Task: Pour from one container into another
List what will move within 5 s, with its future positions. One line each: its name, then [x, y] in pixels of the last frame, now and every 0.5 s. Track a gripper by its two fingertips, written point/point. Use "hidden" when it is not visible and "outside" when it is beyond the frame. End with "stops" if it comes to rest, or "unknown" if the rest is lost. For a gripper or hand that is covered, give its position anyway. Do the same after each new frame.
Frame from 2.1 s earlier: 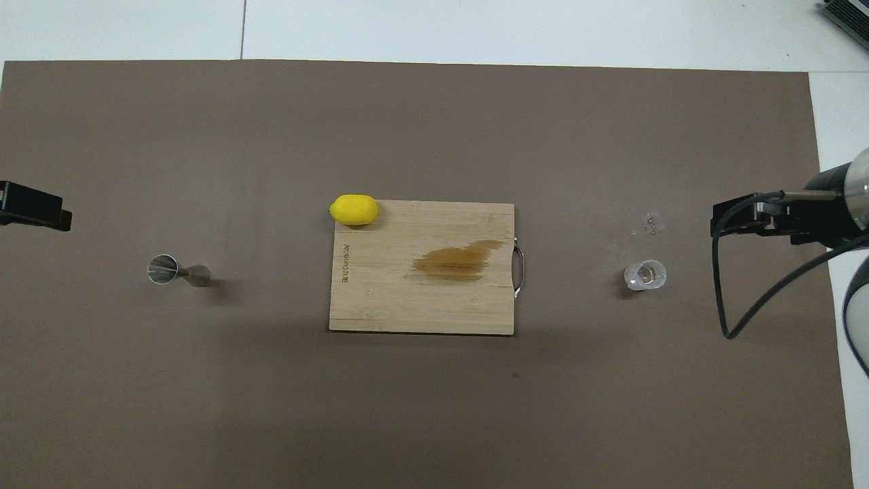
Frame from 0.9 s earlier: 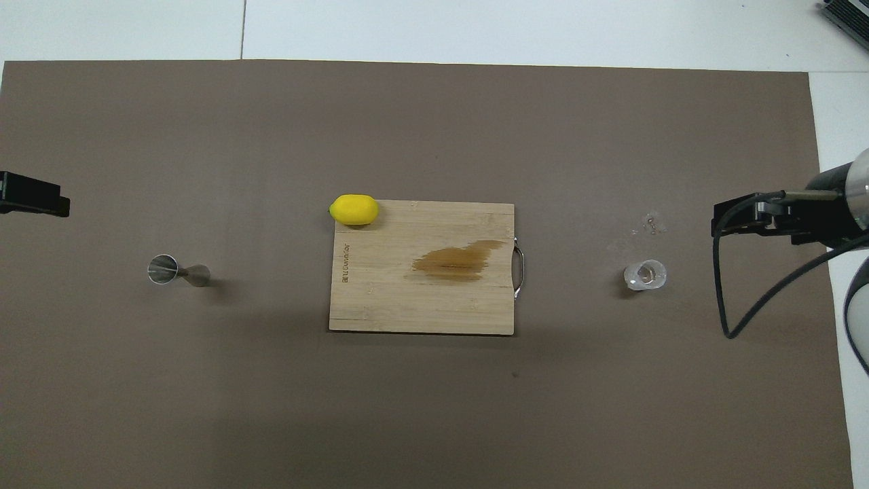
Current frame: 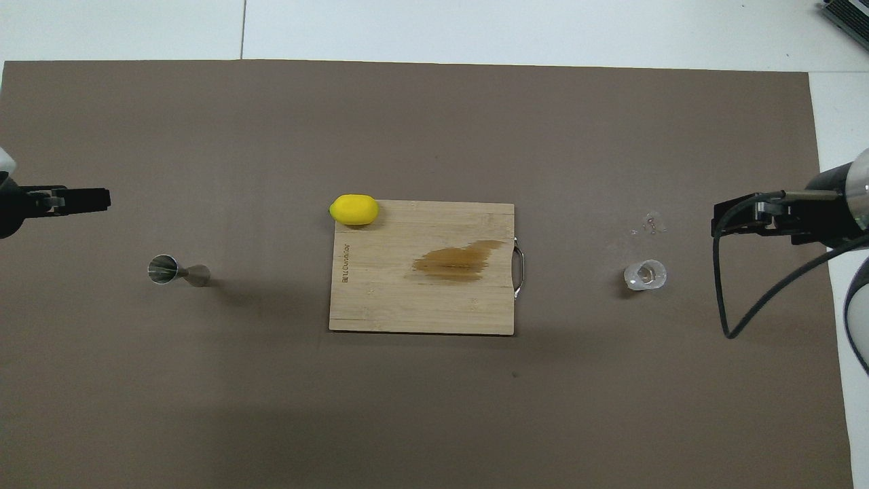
robot's left gripper: [104, 194]/[36, 195] [141, 215]/[76, 213] [159, 225]/[97, 222] [177, 231]/[135, 210] [157, 232]/[134, 193] [151, 247]/[143, 198] [168, 273]/[169, 222] [167, 293]/[171, 241] [171, 295]/[172, 243] [156, 300]/[154, 248] [161, 301]/[160, 251]

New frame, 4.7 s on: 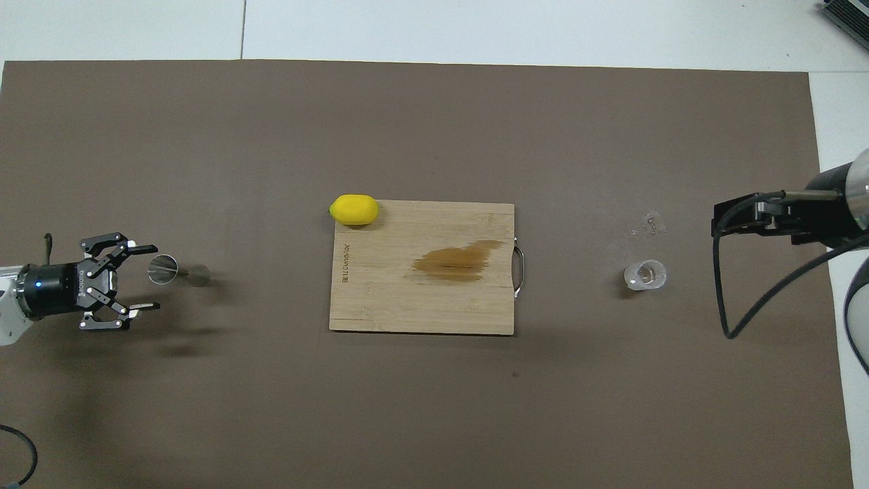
metal jigger: [176, 272] [176, 273] [178, 276] [181, 272] [249, 265] [350, 258] [413, 257] [430, 260] [436, 264] stops
robot's left gripper: [157, 300]/[155, 248] [168, 300]/[166, 255] [172, 290]/[171, 263] [172, 283]/[172, 256] [235, 271]/[239, 245] [354, 266]/[355, 241] [420, 263]/[416, 238] [442, 273]/[437, 247] [441, 275]/[435, 249] [440, 285]/[430, 245] [422, 283]/[410, 234]
robot's right gripper: [793, 235]/[718, 228] [793, 235]/[718, 228] [793, 235]/[718, 228] [793, 235]/[717, 228] [795, 234]/[720, 227] [805, 230]/[732, 221] [806, 235]/[736, 216] [790, 252]/[736, 211] [734, 264]/[703, 217] [689, 269]/[673, 220] [682, 285]/[675, 235]

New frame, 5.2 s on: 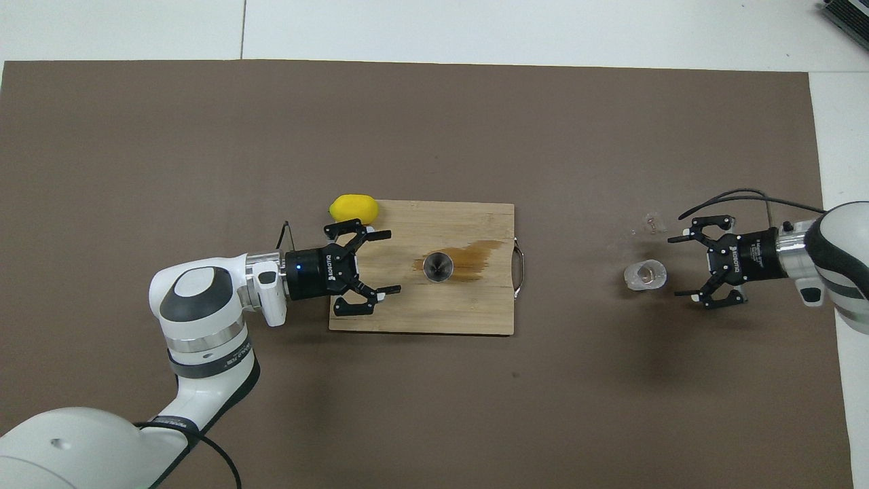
small clear glass: [645, 276] [645, 276] [645, 276] [629, 265] [580, 253] [527, 244] [493, 240] [468, 251] hidden hidden hidden
robot's left gripper: [401, 283]/[392, 233] [314, 284]/[312, 230] [181, 280]/[189, 220] [72, 275]/[81, 209] [47, 281]/[19, 228] [54, 250]/outside [46, 247]/outside [73, 236]/[4, 214] [88, 221]/[19, 207] stops
robot's right gripper: [677, 291]/[671, 242] [654, 299]/[649, 253] [642, 289]/[640, 263] [637, 278]/[636, 252] [568, 266]/[567, 239] [529, 261]/[527, 233] [500, 256]/[499, 227] [481, 265]/[476, 235] [481, 272]/[471, 244] stops

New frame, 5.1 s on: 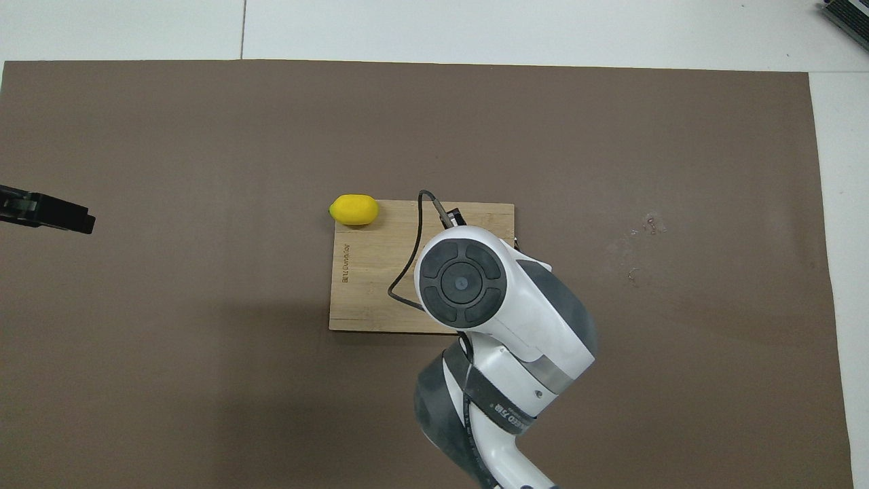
small clear glass: hidden hidden [460, 249] [473, 247] [526, 238] [590, 240] [621, 251] [631, 257] stops
robot's right gripper: [479, 267]/[467, 240] [471, 269]/[461, 241] [474, 259]/[467, 230] [479, 260]/[474, 232] [527, 255]/[521, 228] [594, 252]/[590, 226] [626, 265]/[621, 240] [636, 279]/[628, 235] [654, 271]/[642, 222] [693, 258]/[659, 215] [796, 230]/[729, 208]

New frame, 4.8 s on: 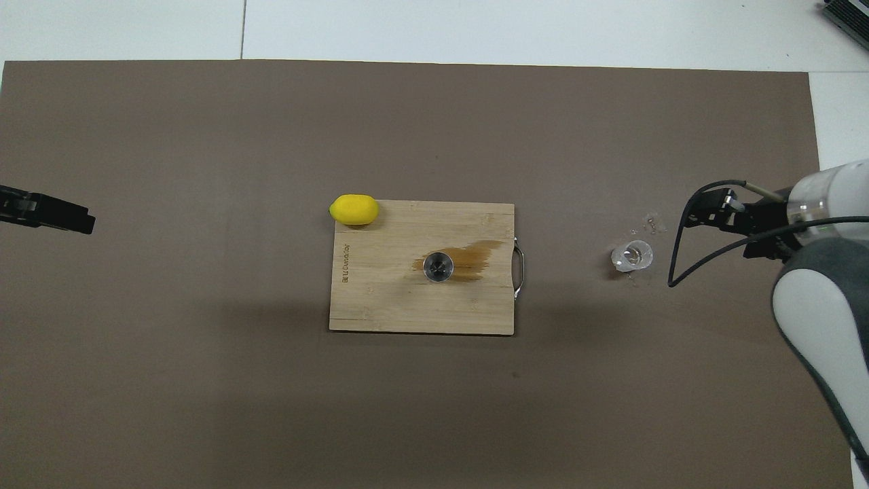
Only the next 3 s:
robot's left gripper: [87, 221]/[17, 210] [81, 288]/[12, 278] [75, 326]/[6, 315] stops
robot's right gripper: [744, 249]/[689, 221] [830, 212]/[756, 198] [832, 211]/[757, 198] [822, 213]/[747, 202] [800, 231]/[723, 230] [776, 238]/[698, 242] [778, 237]/[701, 240]

